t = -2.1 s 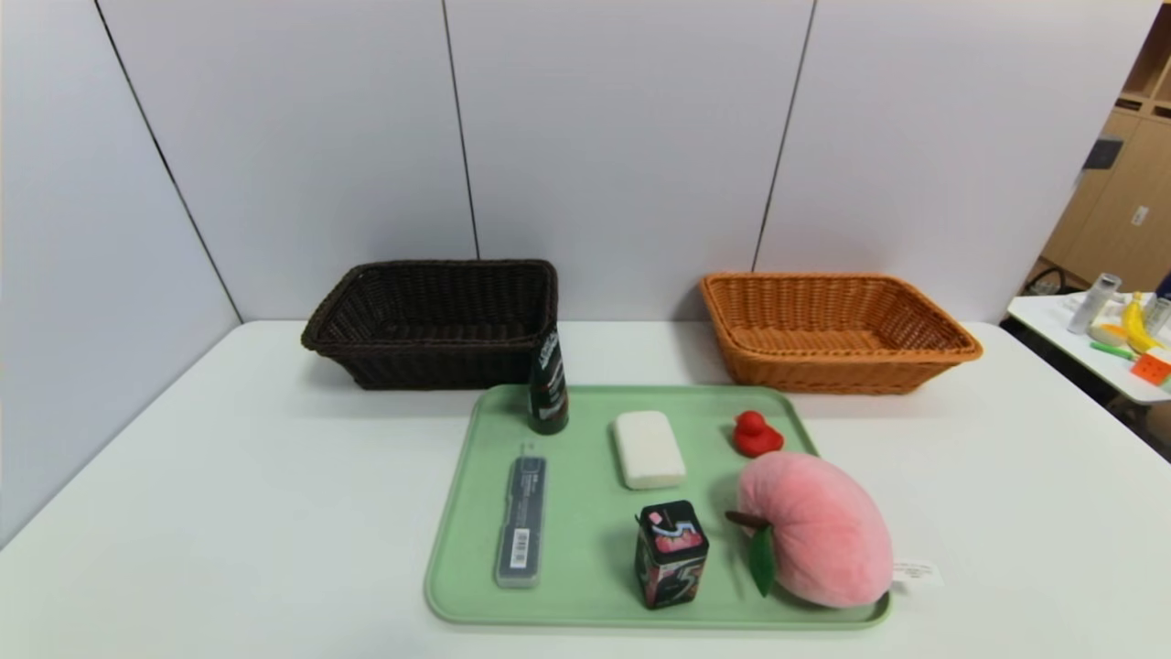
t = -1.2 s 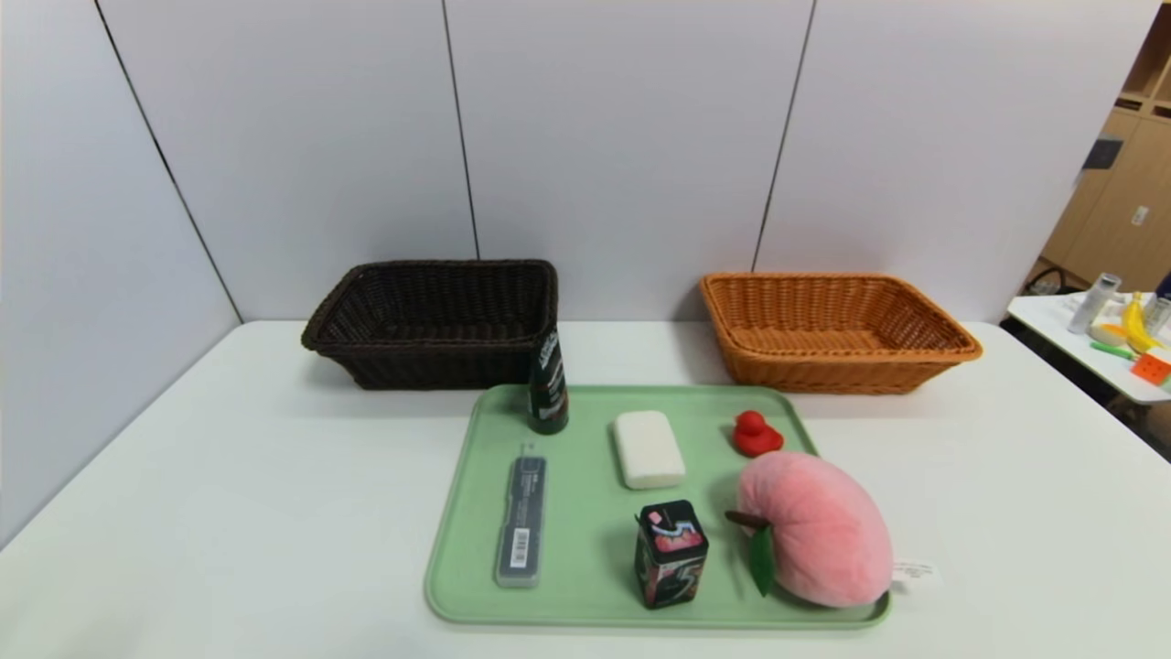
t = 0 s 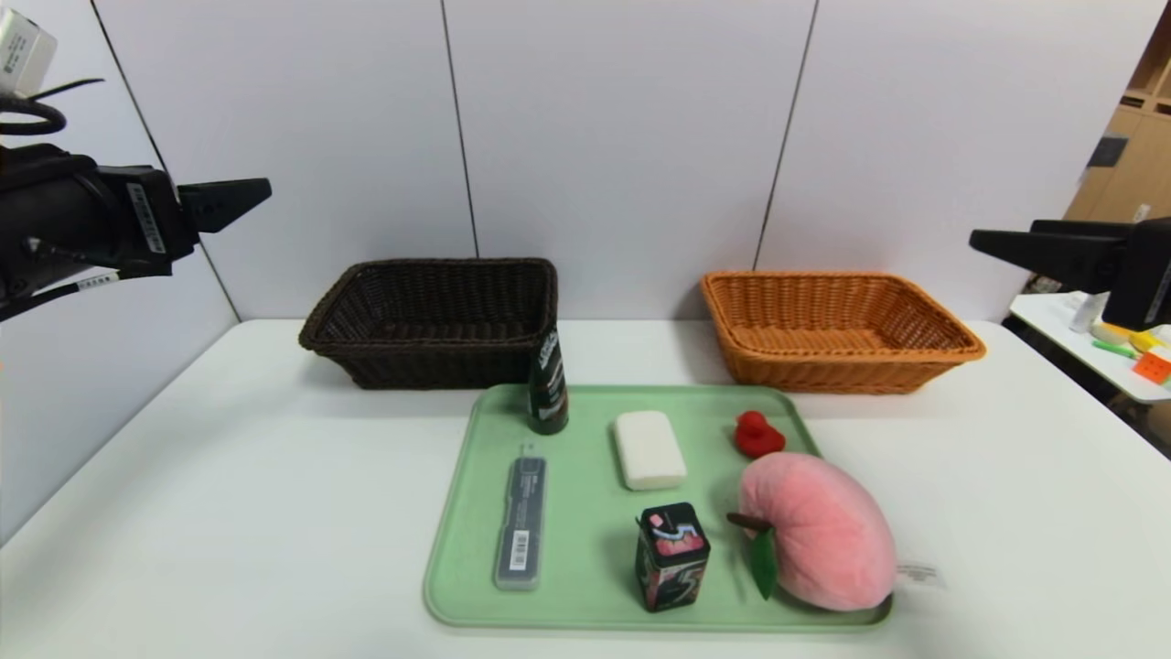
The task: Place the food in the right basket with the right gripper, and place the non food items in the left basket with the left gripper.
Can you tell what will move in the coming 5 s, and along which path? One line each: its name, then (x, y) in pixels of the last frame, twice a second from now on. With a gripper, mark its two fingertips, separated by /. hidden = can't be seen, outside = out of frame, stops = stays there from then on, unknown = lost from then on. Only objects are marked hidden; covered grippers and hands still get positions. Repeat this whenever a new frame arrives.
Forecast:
pink plush peach: (818, 531) (818, 531) (818, 531) (816, 530) (811, 518) (803, 515) (820, 440) (855, 298) (863, 253) (867, 291) (863, 305)
robot's left gripper: (155, 183)/(259, 190) (190, 217)/(287, 226) (203, 252)/(297, 261) (204, 268)/(298, 279) (198, 273)/(294, 285) (192, 281)/(288, 293) (181, 288)/(279, 300) (168, 290)/(269, 301) (160, 283)/(263, 295) stops
robot's right gripper: (985, 243)/(1040, 233) (898, 314)/(968, 308) (836, 485)/(912, 449) (823, 571)/(894, 512) (792, 561)/(858, 497) (794, 537)/(826, 506) (834, 488)/(846, 475) (904, 275)/(919, 270) (876, 253)/(891, 251) (877, 292)/(890, 291) (865, 300)/(897, 297)

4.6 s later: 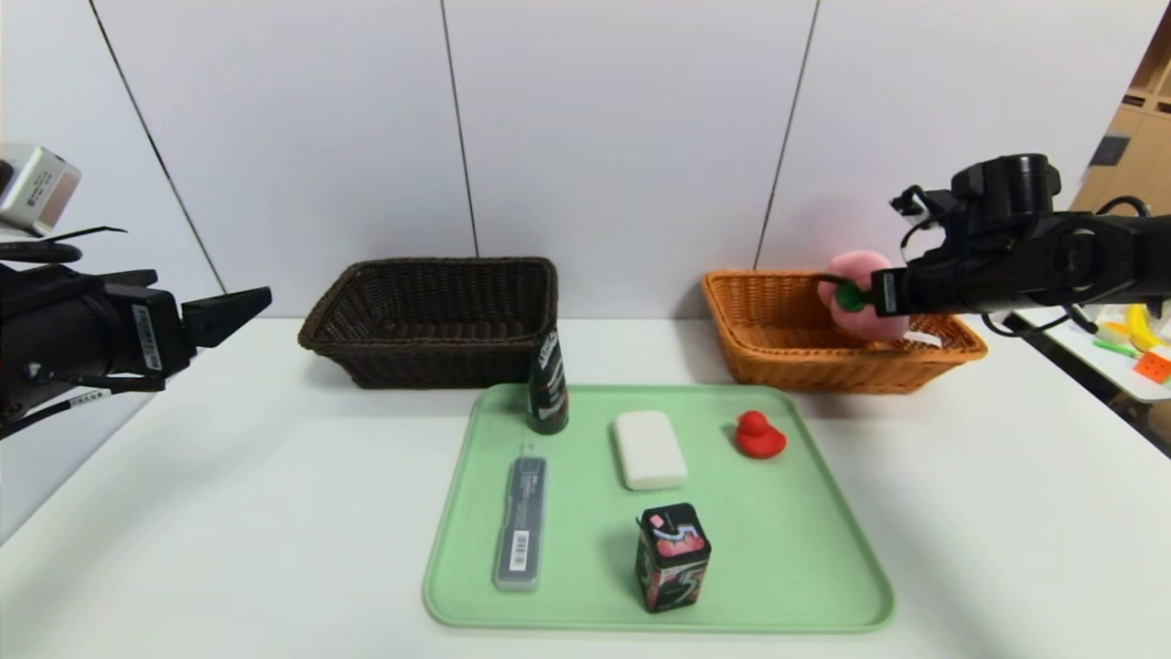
pink plush peach: (867, 298) (862, 307) (853, 312) stops
robot's left gripper: (157, 286)/(260, 297) (157, 290)/(260, 301) (158, 291)/(261, 302) (159, 298)/(262, 310) (160, 302)/(263, 314) (161, 303)/(263, 315) (164, 311)/(265, 324) (166, 315)/(267, 327) (157, 315)/(260, 325) stops
robot's right gripper: (876, 297)/(888, 296) (863, 299)/(901, 295) (868, 304)/(929, 297) (800, 285)/(873, 270) (767, 411)/(851, 386) (753, 449)/(837, 422) (740, 440)/(820, 419) (724, 439)/(801, 422) (722, 448)/(796, 431) (736, 443)/(778, 434) (745, 441)/(773, 434)

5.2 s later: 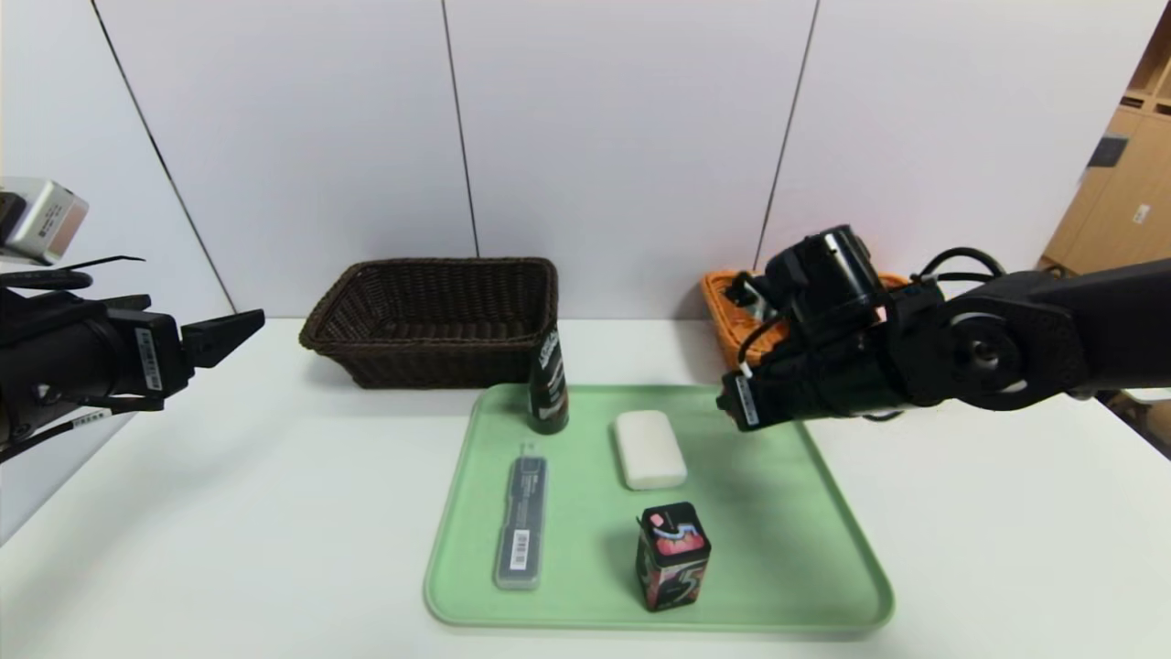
red rubber duck: hidden (644, 247) (552, 219) (511, 267) (501, 317) (496, 344) stops
robot's left gripper: (151, 310)/(254, 319) (149, 321)/(251, 329) (145, 305)/(248, 312) (147, 311)/(250, 318) (147, 309)/(250, 317) (147, 309)/(250, 316) (148, 312)/(251, 319) (156, 336)/(257, 344) (162, 346)/(262, 354) stops
robot's right gripper: (732, 407)/(760, 399) (638, 231)/(667, 222) (528, 231)/(554, 222) (500, 263)/(523, 253) (492, 274)/(534, 256) (516, 234)/(574, 214) (638, 199)/(710, 186) (763, 349)/(844, 325) (855, 582)/(883, 462) outside/(862, 587) outside/(785, 534)

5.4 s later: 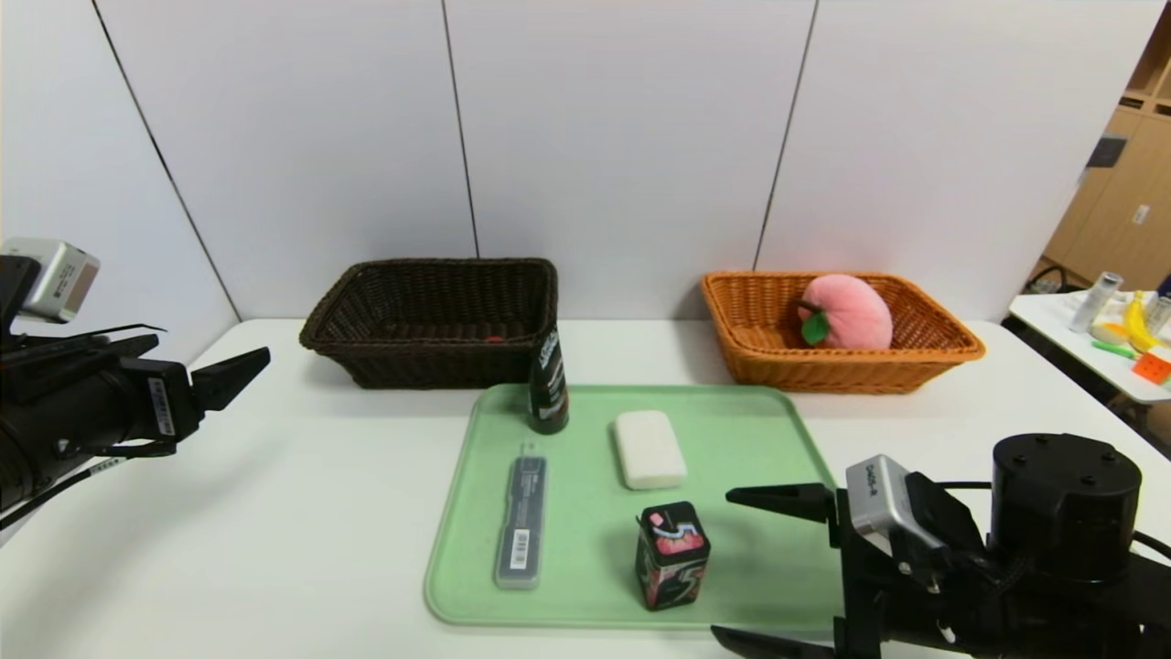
black and pink gum box: (671, 555) (672, 552) (673, 549) (676, 537) (684, 505) (816, 287) (902, 223) (859, 249) (816, 274) (775, 299) (769, 314)
robot's right gripper: (729, 631)/(743, 506) (689, 599)/(711, 489) (641, 606)/(666, 499) (641, 568)/(658, 512) (640, 537)/(654, 493) (763, 304)/(785, 282) (857, 235)/(887, 228) (826, 255)/(856, 250) (768, 287)/(795, 282) (756, 306)/(782, 300) (744, 303)/(790, 294)

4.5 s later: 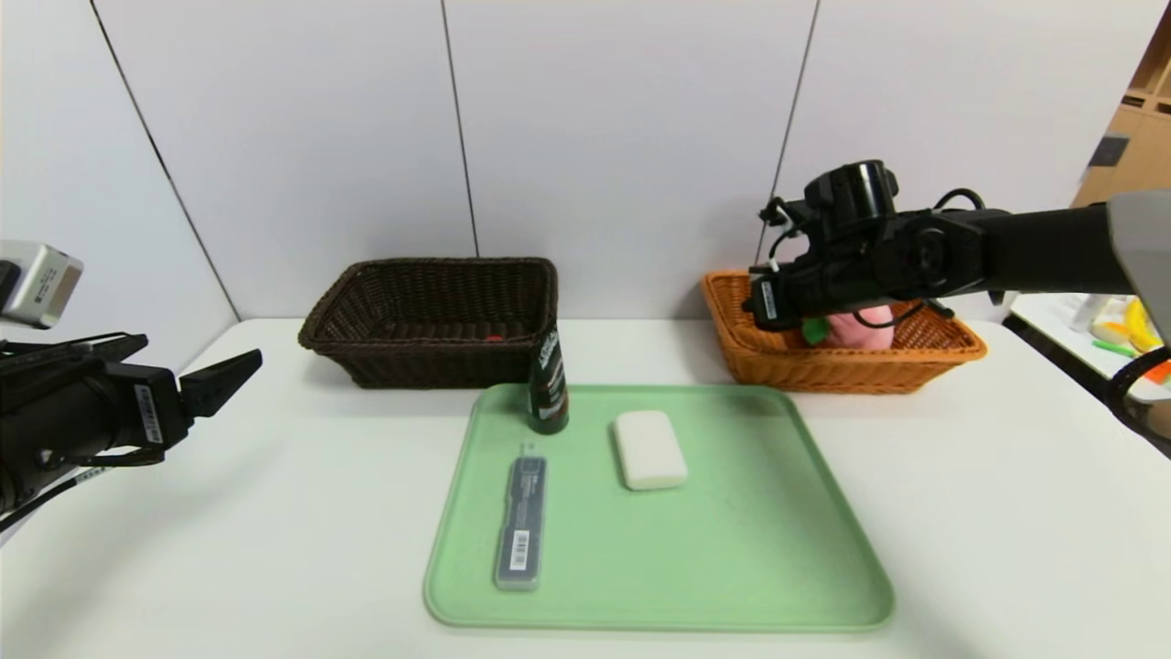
black and pink gum box: (776, 298) (770, 313) (765, 326) hidden hidden hidden hidden (765, 326) stops
white soap bar: (648, 449) (648, 449) (648, 449) (648, 449) (648, 449) (648, 449) (648, 449) (648, 449) (648, 449) (645, 429) (603, 342)
robot's left gripper: (148, 350)/(251, 360) (148, 351)/(251, 360) (149, 351)/(252, 360) (149, 362)/(252, 370) (146, 374)/(250, 383) (145, 377)/(249, 386) (145, 377)/(249, 386) (144, 377)/(248, 386) stops
robot's right gripper: (756, 306)/(782, 300) (744, 303)/(788, 295) (755, 278)/(818, 267) (672, 313)/(757, 306) (638, 397)/(729, 382) (633, 458)/(718, 434) (622, 469)/(703, 446) (614, 461)/(693, 440) (618, 462)/(688, 443) (641, 452)/(686, 439) (619, 332)/(667, 317)

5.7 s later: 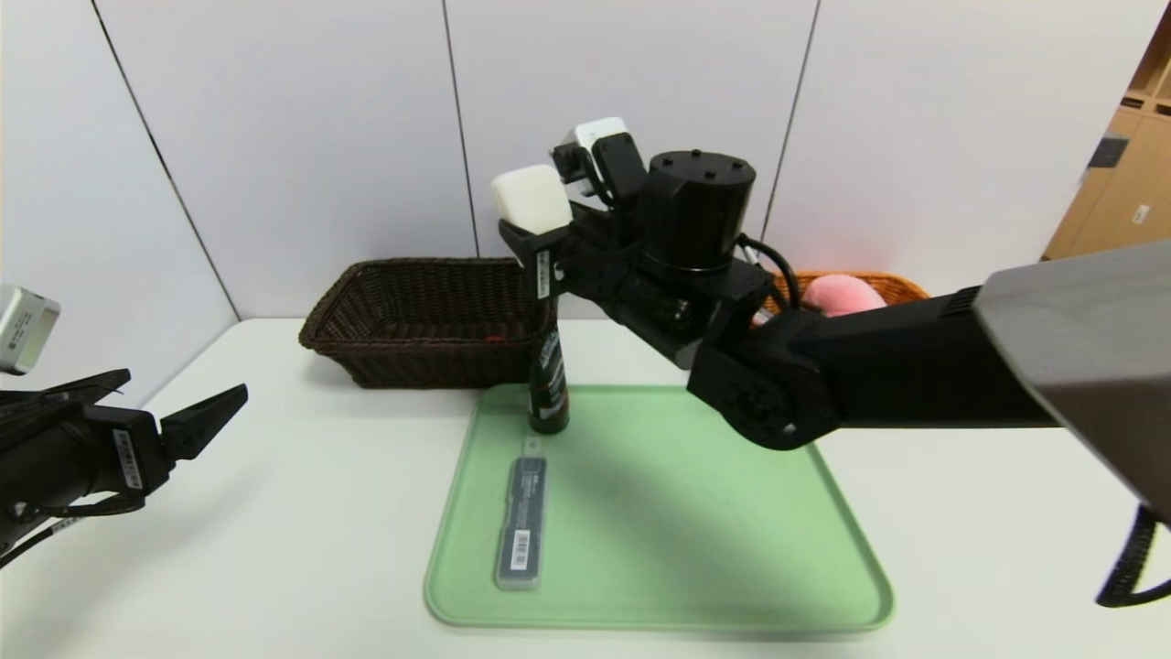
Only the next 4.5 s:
red rubber duck: (496, 344) (496, 344) (496, 344) (470, 339) (419, 326) (441, 320) stops
white soap bar: (534, 203) (497, 208) (488, 246) (487, 276) (480, 318) stops
robot's left gripper: (130, 385)/(237, 394) (138, 398)/(242, 408) (144, 403)/(247, 414) (148, 401)/(250, 411) (148, 392)/(250, 402) (143, 386)/(246, 395) (152, 360)/(253, 367) (204, 349)/(297, 358) (300, 372)/(382, 396) (363, 364)/(449, 383)
robot's right gripper: (520, 226)/(568, 210) (478, 225)/(522, 206) (476, 269)/(515, 249) (480, 274)/(525, 250) (481, 261)/(541, 230) (536, 171)/(610, 147) (725, 167)/(809, 141) (962, 280)/(1078, 260) (1014, 352)/(1141, 335) (1016, 385)/(1141, 367)

